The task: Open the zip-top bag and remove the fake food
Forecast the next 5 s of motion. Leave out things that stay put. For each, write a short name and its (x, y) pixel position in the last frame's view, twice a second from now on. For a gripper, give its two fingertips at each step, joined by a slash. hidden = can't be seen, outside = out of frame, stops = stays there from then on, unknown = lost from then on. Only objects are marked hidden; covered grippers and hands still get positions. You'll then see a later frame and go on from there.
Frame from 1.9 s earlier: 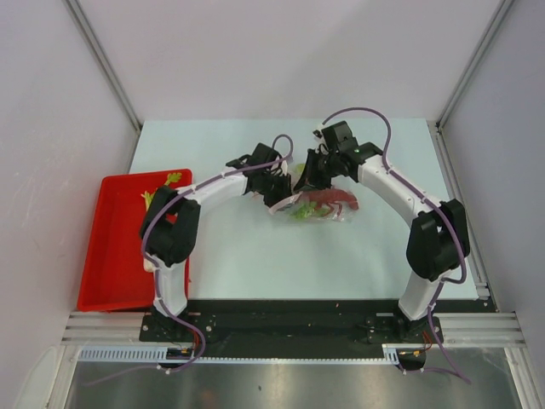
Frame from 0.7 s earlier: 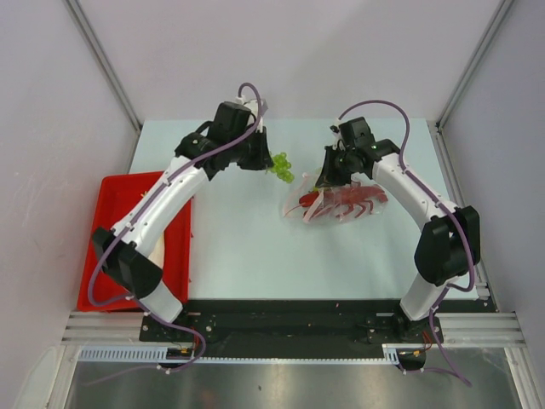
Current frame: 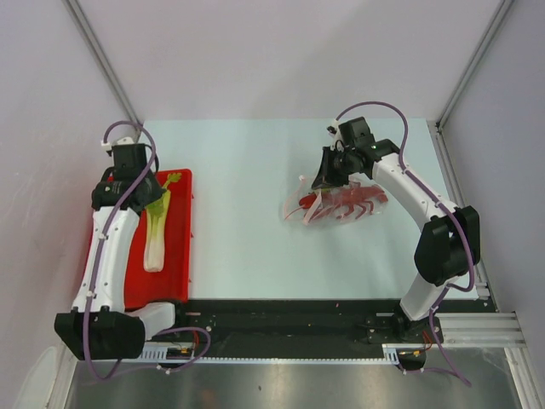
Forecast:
clear zip-top bag: (332, 200) (332, 202) (329, 205) (325, 205) (324, 204) (324, 203) (324, 203) (322, 201) (316, 199) (310, 198) (302, 203)
green toy grapes: (155, 202) (168, 199) (174, 231) stops
red toy lobster: (343, 201) (343, 202) (339, 204) (336, 204) (334, 204) (334, 204) (335, 204) (325, 203) (313, 200) (300, 186) (288, 182)
green toy pear: (325, 186) (325, 187) (322, 190) (319, 189) (317, 188) (317, 188) (318, 188) (310, 183) (302, 180) (304, 187) (310, 207)
robot's left gripper: (152, 193)/(153, 193) (163, 199)/(164, 199) (151, 230)/(172, 215) (248, 202)/(256, 199) (286, 205)/(293, 205) (286, 215)/(297, 216) (295, 217)/(295, 217) (296, 198)/(296, 198) (300, 182)/(300, 182) (298, 174)/(298, 174) (276, 158)/(276, 158)
robot's right gripper: (313, 187)/(313, 187) (312, 188)/(312, 188) (307, 192)/(307, 192) (301, 190)/(301, 190) (300, 186)/(300, 186) (302, 185)/(302, 185) (303, 185)/(303, 185) (313, 187)/(313, 187) (315, 191)/(315, 191) (315, 184)/(315, 184) (317, 194)/(317, 194)

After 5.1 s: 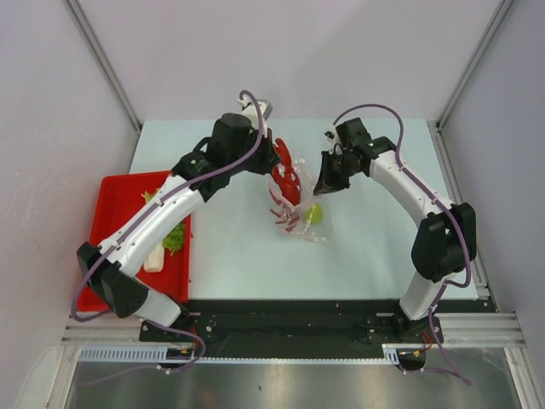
clear zip-top bag: (301, 204) (304, 194) (307, 193) (306, 195) (304, 197) (304, 200) stops
red toy lobster: (287, 183) (295, 175) (288, 162) (252, 145) (209, 149) (177, 165) hidden hidden (127, 256) stops
green toy pear: (313, 214) (319, 204) (320, 203) (320, 203) (319, 204) stops
robot's left gripper: (279, 158)/(279, 158) (297, 164)/(297, 164) (291, 146)/(291, 146) (253, 107)/(253, 107) (192, 104)/(192, 104) (139, 141)/(139, 141) (143, 175)/(143, 175) (135, 226)/(137, 222) (142, 232)/(155, 210) (260, 180)/(266, 178) (295, 187)/(296, 188)
robot's right gripper: (315, 193)/(315, 193) (304, 167)/(304, 167) (307, 168)/(307, 168) (313, 175)/(313, 175) (315, 185)/(315, 185) (315, 188)/(315, 188) (315, 188)/(315, 188) (313, 190)/(313, 190) (312, 192)/(312, 192) (309, 189)/(309, 189) (307, 188)/(307, 188)

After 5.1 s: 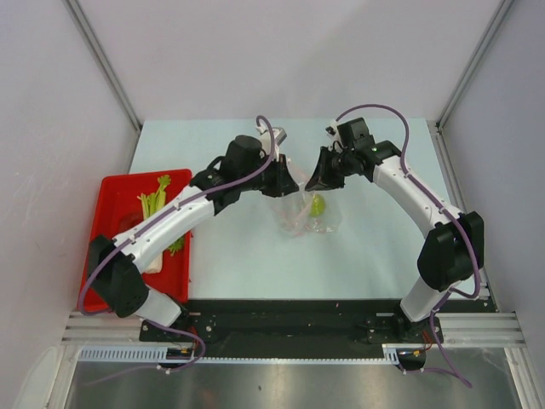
clear zip-top bag: (305, 202) (310, 205) (320, 206) (319, 205) (306, 200) (314, 196) (317, 196) (298, 212) (307, 230) (317, 232) (321, 232)
green toy pear: (315, 205) (320, 206) (330, 204) (330, 202) (310, 196) (321, 193) (326, 191) (314, 220) (319, 233) (332, 237) (335, 238)
robot's left gripper: (296, 187)/(297, 187) (296, 198)/(296, 198) (300, 204)/(304, 205) (304, 210)/(311, 211) (293, 197)/(304, 200) (306, 190)/(319, 193) (306, 188)/(312, 189) (280, 183)/(292, 187) (304, 221)/(314, 225) (316, 227)/(325, 232) (317, 231)/(324, 236)
robot's right gripper: (307, 189)/(307, 189) (310, 191)/(310, 191) (303, 183)/(303, 183) (287, 181)/(287, 181) (287, 176)/(287, 176) (319, 171)/(319, 171) (305, 175)/(305, 175) (266, 174)/(266, 174) (315, 201)/(315, 201) (317, 197)/(321, 204) (361, 182)/(367, 193)

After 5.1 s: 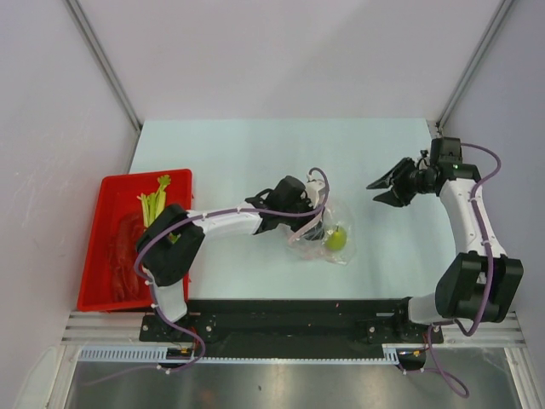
clear zip-top bag: (322, 232) (326, 236) (326, 236) (329, 236) (330, 238) (328, 236) (323, 232) (309, 223) (311, 216) (320, 200) (329, 178)
green toy pear: (336, 239) (341, 244) (340, 244) (344, 239) (336, 243) (332, 242) (321, 236) (307, 228) (299, 222) (274, 200) (199, 196)
robot's left gripper: (317, 232)/(325, 237) (323, 232)/(330, 238) (323, 235)/(330, 242) (326, 232)/(335, 241) (327, 231)/(337, 241) (329, 229)/(338, 237) (331, 226)/(332, 227) (312, 213)/(316, 214) (305, 208)/(309, 209) (276, 180)/(281, 181) (182, 175)/(188, 174)
robot's right gripper: (368, 188)/(373, 198) (360, 233)/(360, 233) (348, 252)/(348, 252) (360, 239)/(360, 239) (347, 233)/(347, 233) (341, 230)/(341, 230) (347, 228)/(351, 231) (342, 232)/(362, 243) (340, 234)/(340, 234) (351, 221)/(351, 221) (361, 207)/(361, 208)

